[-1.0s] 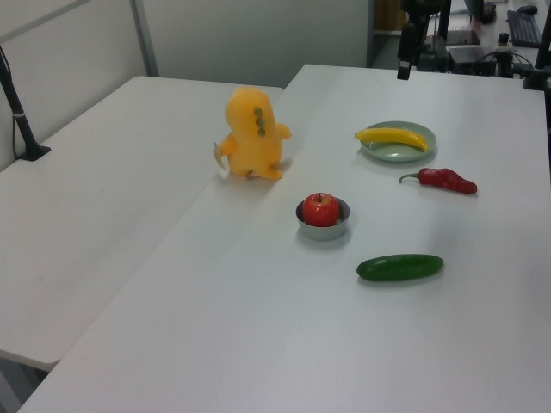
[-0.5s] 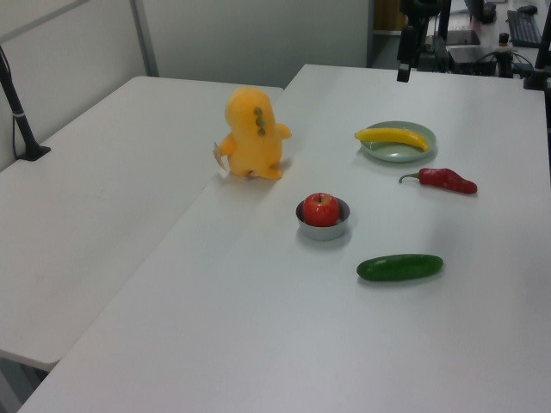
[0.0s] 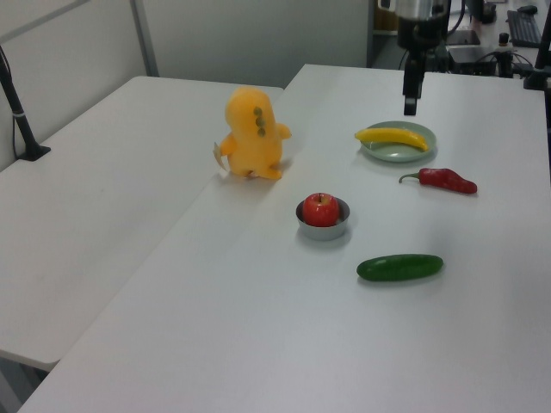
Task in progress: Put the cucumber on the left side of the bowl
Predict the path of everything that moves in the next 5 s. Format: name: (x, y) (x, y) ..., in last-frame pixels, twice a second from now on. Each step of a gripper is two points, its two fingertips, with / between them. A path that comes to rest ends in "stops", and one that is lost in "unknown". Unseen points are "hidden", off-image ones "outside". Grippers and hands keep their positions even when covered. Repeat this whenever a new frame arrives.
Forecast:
green cucumber: (400, 268) (400, 268) (400, 268) (400, 268) (399, 266) (384, 252) (351, 232) (323, 236) (316, 237) (319, 250) (319, 250)
gripper: (415, 98)/(409, 114) (426, 153)/(427, 173) (422, 201)/(428, 224) (421, 239)/(429, 265) (412, 258)/(417, 284) (403, 258)/(405, 273) (356, 228)/(354, 241) (331, 240)/(326, 252) (331, 242)/(325, 253) (334, 232)/(321, 252) (332, 212)/(317, 231)

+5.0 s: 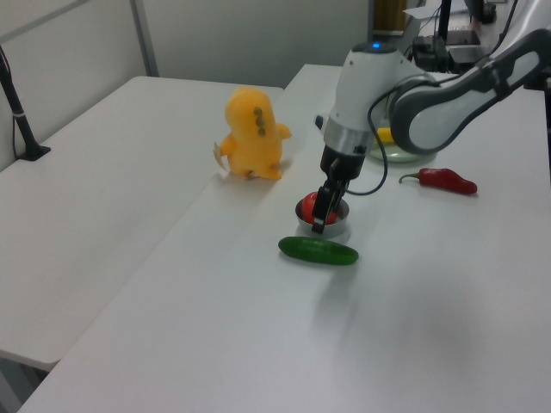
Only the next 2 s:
gripper: (332, 212)/(317, 231) (359, 147)/(343, 165) (420, 73)/(399, 87) (441, 47)/(420, 58) (420, 45)/(403, 57)

